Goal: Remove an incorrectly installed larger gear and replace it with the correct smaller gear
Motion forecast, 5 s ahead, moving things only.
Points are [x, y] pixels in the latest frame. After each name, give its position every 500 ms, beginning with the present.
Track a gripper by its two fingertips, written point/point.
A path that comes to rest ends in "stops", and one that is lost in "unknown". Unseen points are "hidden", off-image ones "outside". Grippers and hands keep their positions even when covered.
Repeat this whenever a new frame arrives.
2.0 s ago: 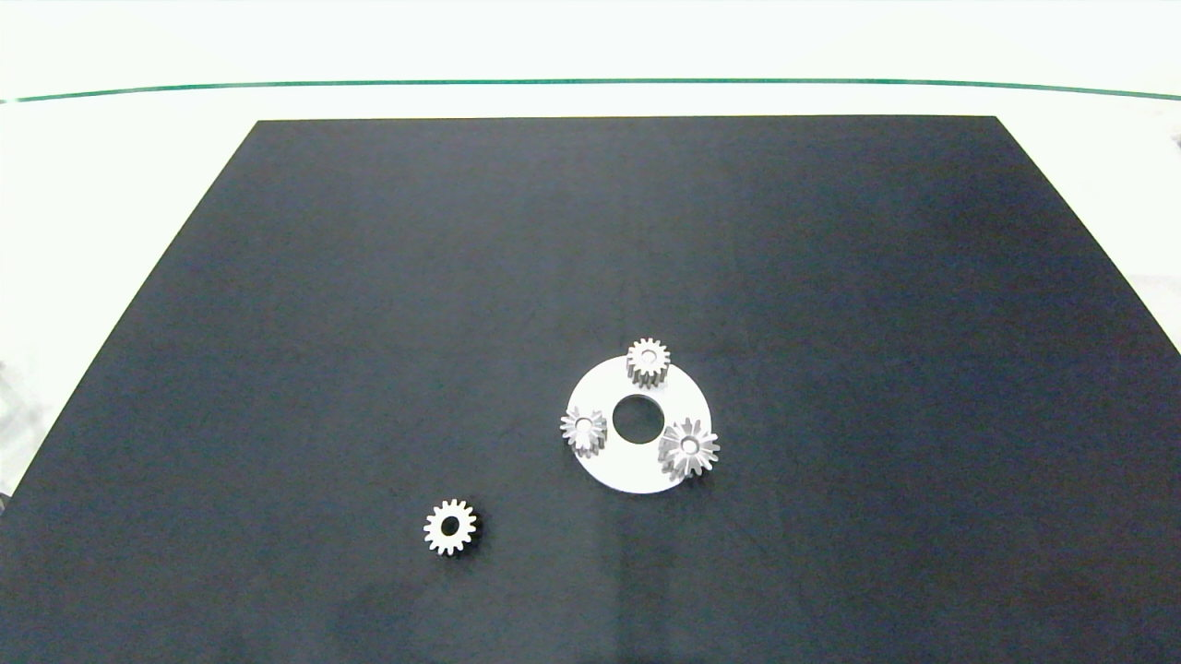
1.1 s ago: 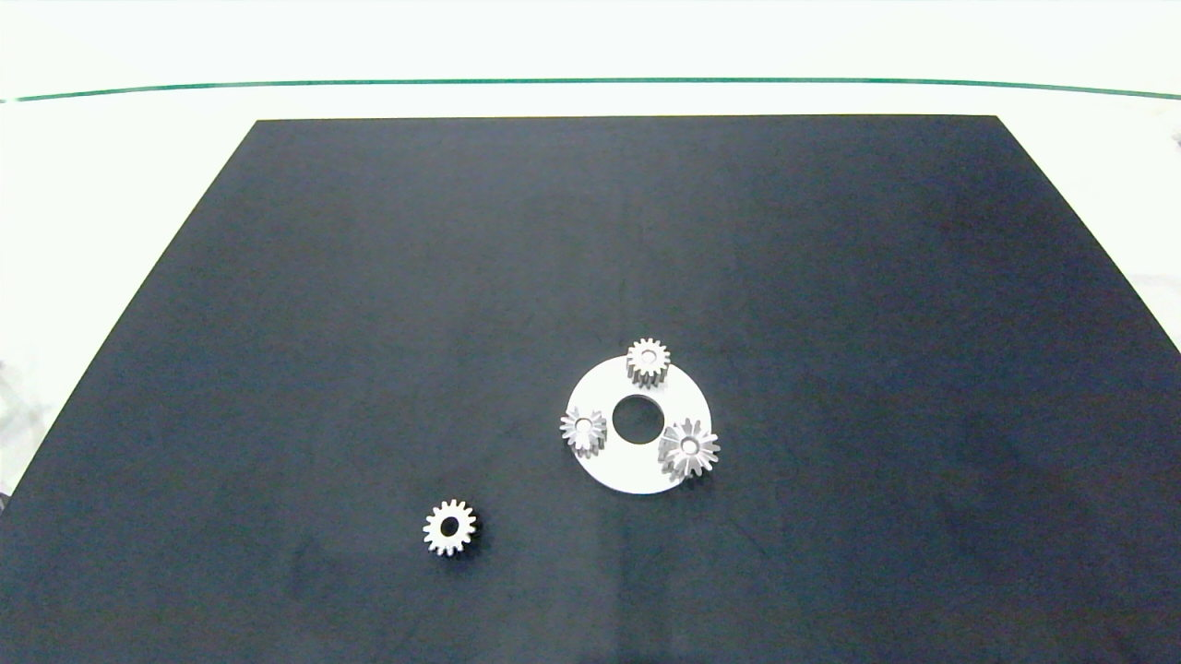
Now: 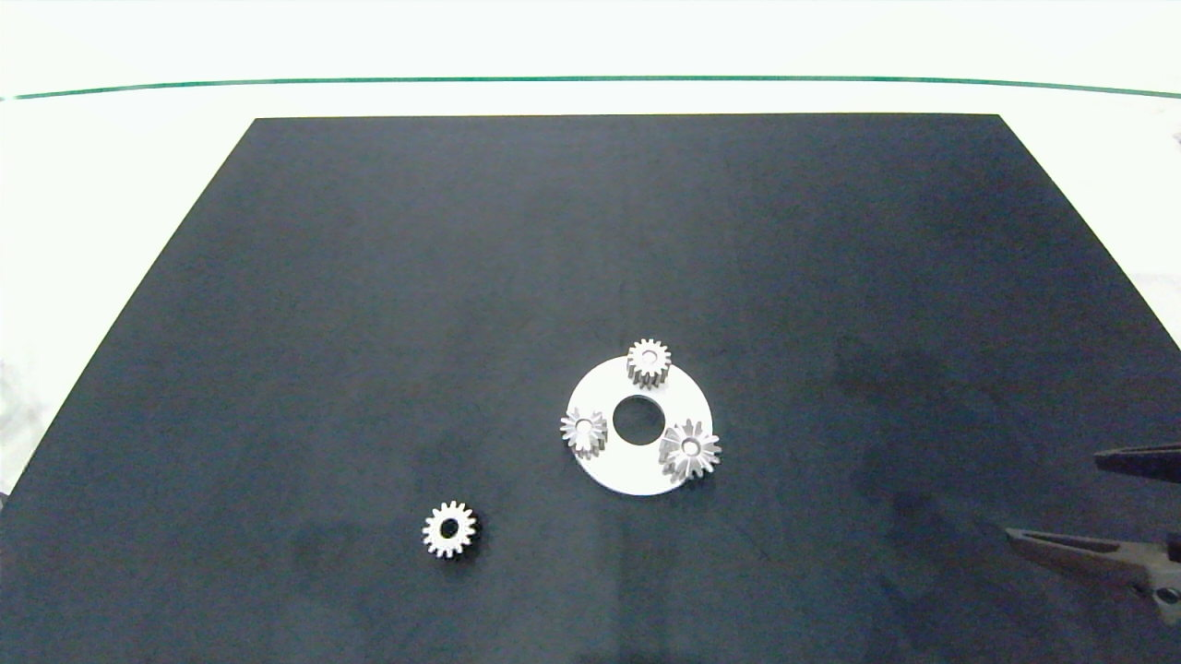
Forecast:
robot's right gripper: [1023, 527]/[1115, 454] [877, 470]/[959, 394] [764, 494]/[838, 411] [690, 482]/[763, 403] [655, 477]/[728, 400] [645, 477]/[712, 404] [650, 474]/[707, 412] [657, 467]/[702, 417] [662, 462]/[697, 424] [667, 457]/[691, 431] [671, 453]/[689, 434]

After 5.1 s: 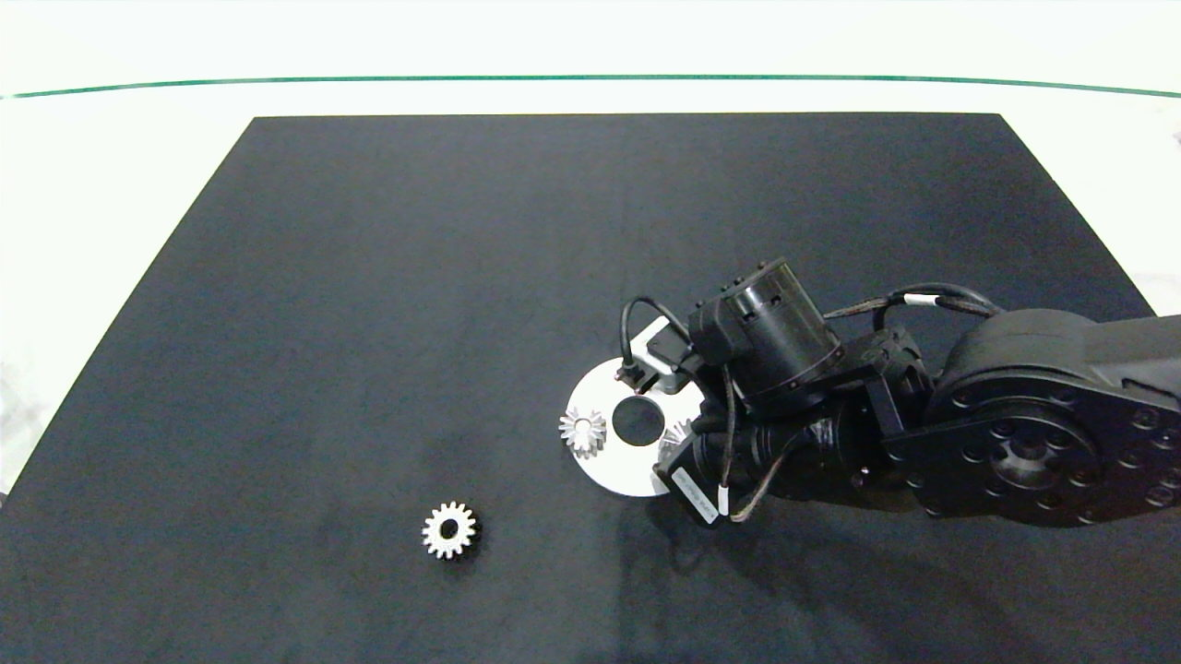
large silver gear: [690, 446] [728, 421] [767, 396] [810, 375] [863, 375] [883, 383] [886, 390] [890, 397] stops
robot's left gripper: outside outside outside outside outside outside outside outside outside [186, 550]/outside [276, 551]/outside
robot's right gripper: [671, 449]/[689, 430] [673, 422]/[692, 403] [705, 398]/[725, 380] [801, 368]/[823, 355] [849, 368]/[872, 357] [870, 374]/[893, 365] [838, 407]/[928, 368] [886, 402]/[989, 363] [992, 395]/[1126, 355] [1077, 386]/outside [1093, 380]/outside

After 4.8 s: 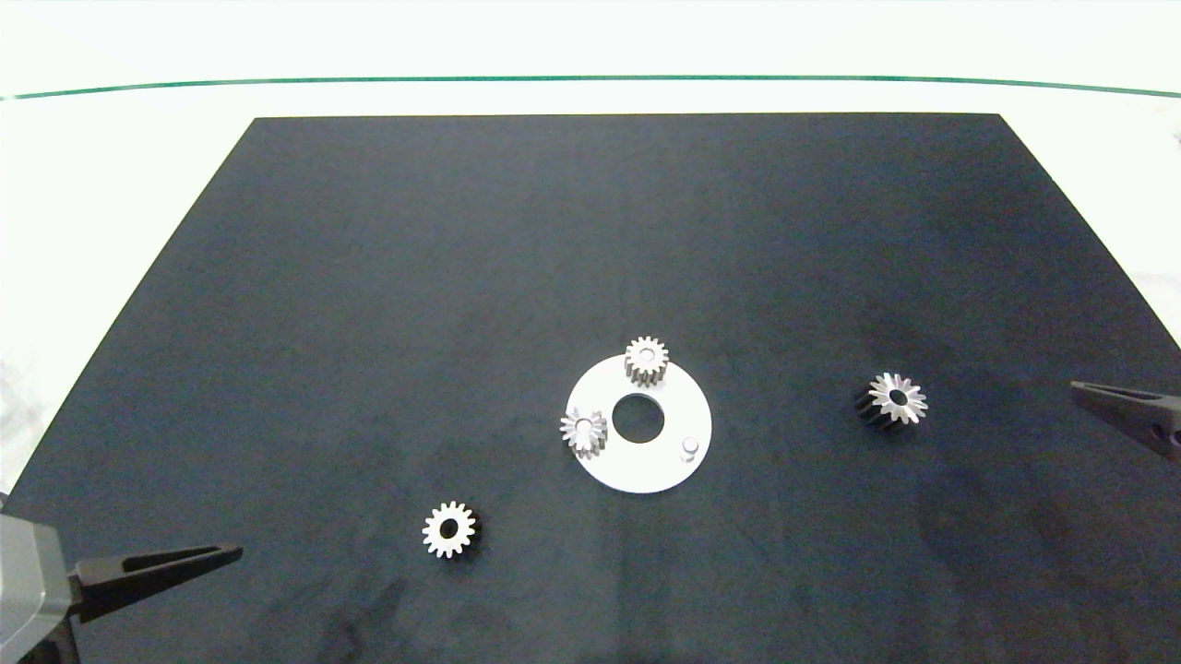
robot's left gripper: [243, 561]/outside [314, 537]/outside [347, 508]/[411, 629] [382, 493]/[445, 605] [417, 489]/[479, 595] [434, 486]/[495, 581] [439, 495]/[489, 573] [443, 506]/[485, 569] [452, 516]/[482, 564] [458, 526]/[479, 560] [462, 534]/[474, 553]

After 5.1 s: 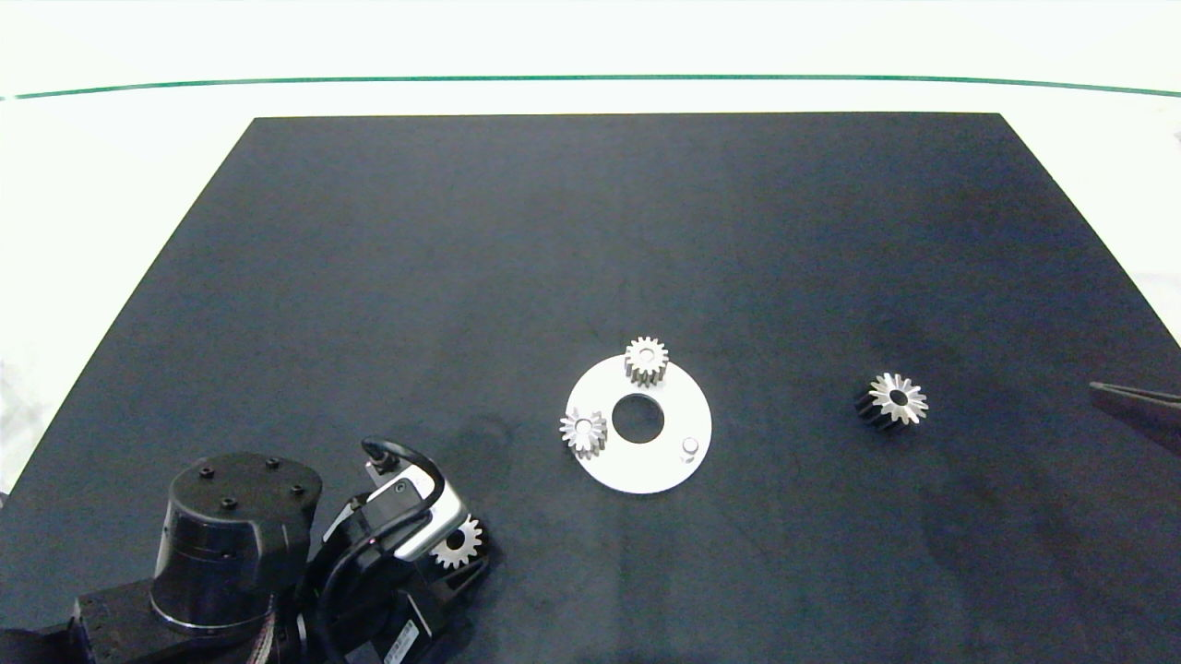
small silver gear: [458, 539] [455, 542] [472, 512] [500, 466] [581, 454] [678, 447] hidden hidden hidden hidden hidden
robot's left gripper: [462, 535]/[474, 554] [461, 539]/[473, 559] [469, 514]/[482, 535] [501, 461]/[515, 483] [582, 447]/[597, 471] [677, 438]/[693, 461] [717, 443]/[731, 465] [722, 444]/[737, 465] [714, 444]/[728, 464] [694, 434]/[707, 453] [662, 407]/[729, 507]
robot's right gripper: [1106, 384]/outside [1107, 386]/outside [1143, 384]/outside outside outside outside outside outside outside stops

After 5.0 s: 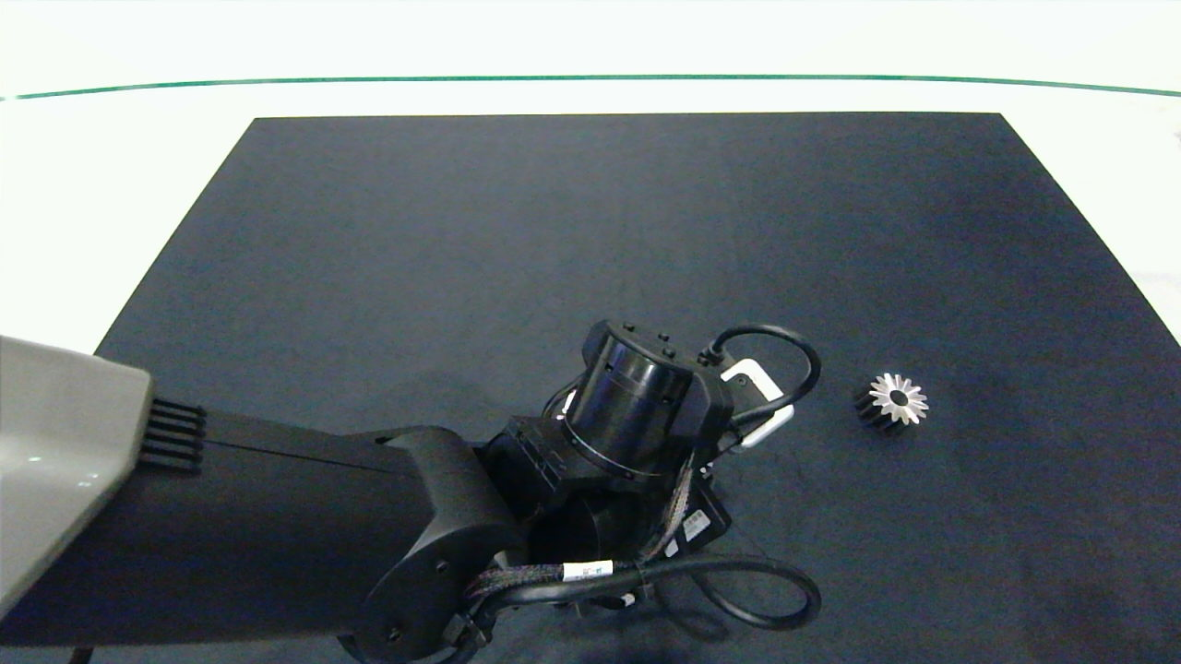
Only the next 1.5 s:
robot's left gripper: [662, 407]/[729, 507] [657, 417]/[723, 518] [618, 407]/[687, 508] [437, 392]/[514, 483]

